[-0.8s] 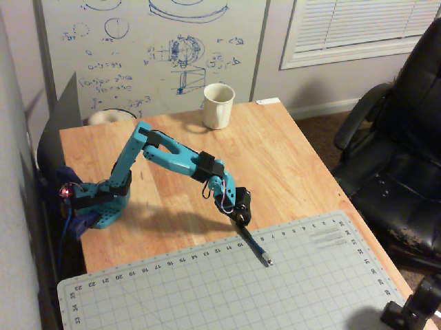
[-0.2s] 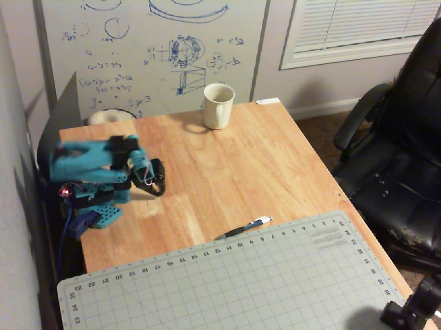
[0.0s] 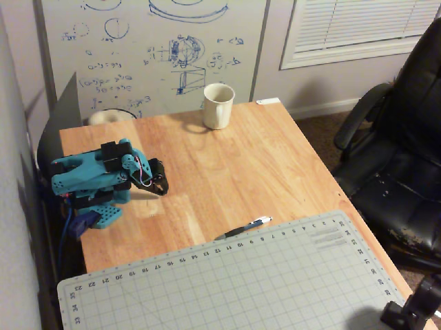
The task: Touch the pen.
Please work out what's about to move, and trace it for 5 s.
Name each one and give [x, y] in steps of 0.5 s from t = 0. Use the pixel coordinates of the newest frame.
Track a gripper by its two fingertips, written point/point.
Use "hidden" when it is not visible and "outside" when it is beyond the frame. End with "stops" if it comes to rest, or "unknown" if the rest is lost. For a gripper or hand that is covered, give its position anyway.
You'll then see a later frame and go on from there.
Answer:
black robot gripper: [161, 195]/[165, 193] [161, 195]/[165, 193] [161, 195]/[165, 193] [161, 195]/[165, 193] [161, 195]/[165, 193] [163, 192]/[167, 190] [167, 187]/[170, 184] [170, 181]/[174, 179] [185, 172]/[189, 169] [208, 182]/[212, 179] [232, 201]/[237, 199]

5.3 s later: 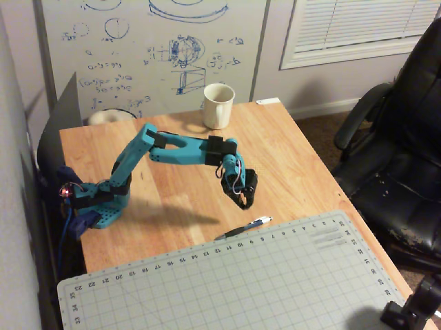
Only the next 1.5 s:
black robot gripper: [244, 209]/[248, 207] [244, 224]/[249, 222] [240, 228]/[245, 228] [240, 228]/[245, 228]

